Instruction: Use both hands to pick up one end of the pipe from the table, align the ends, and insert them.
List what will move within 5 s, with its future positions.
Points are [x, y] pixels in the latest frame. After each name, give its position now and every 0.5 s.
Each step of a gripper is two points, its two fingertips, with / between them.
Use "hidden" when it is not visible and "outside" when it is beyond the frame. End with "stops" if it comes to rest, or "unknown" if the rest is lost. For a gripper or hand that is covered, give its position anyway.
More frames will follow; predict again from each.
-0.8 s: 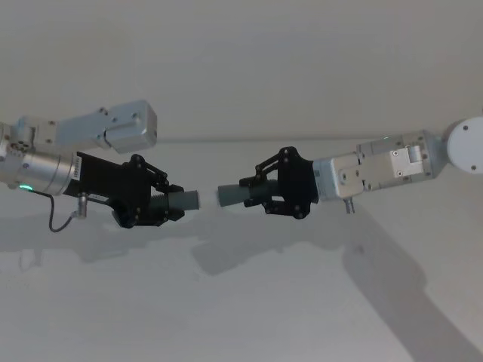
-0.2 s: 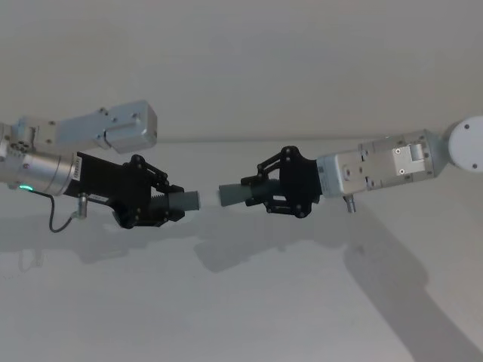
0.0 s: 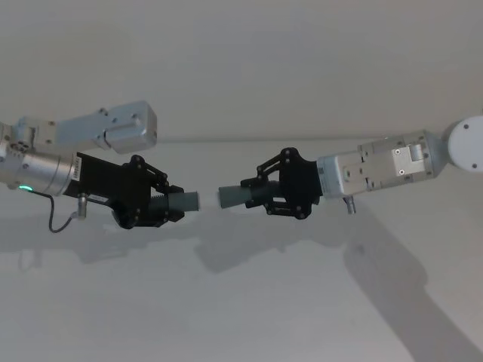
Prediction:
grey corrugated pipe with flared end: [264, 191] [266, 184] [269, 179] [274, 182] [273, 187] [272, 189] [271, 189] [270, 192] [268, 192] stops
robot's right gripper: [245, 202]/[242, 186] [244, 198]/[241, 183] [249, 188]/[246, 173] [255, 192]/[251, 177] [253, 198]/[250, 183] [251, 199]/[247, 184] [251, 199]/[247, 184] [250, 204]/[247, 189] [248, 203]/[245, 187] [246, 200]/[242, 185] [245, 201]/[241, 185]

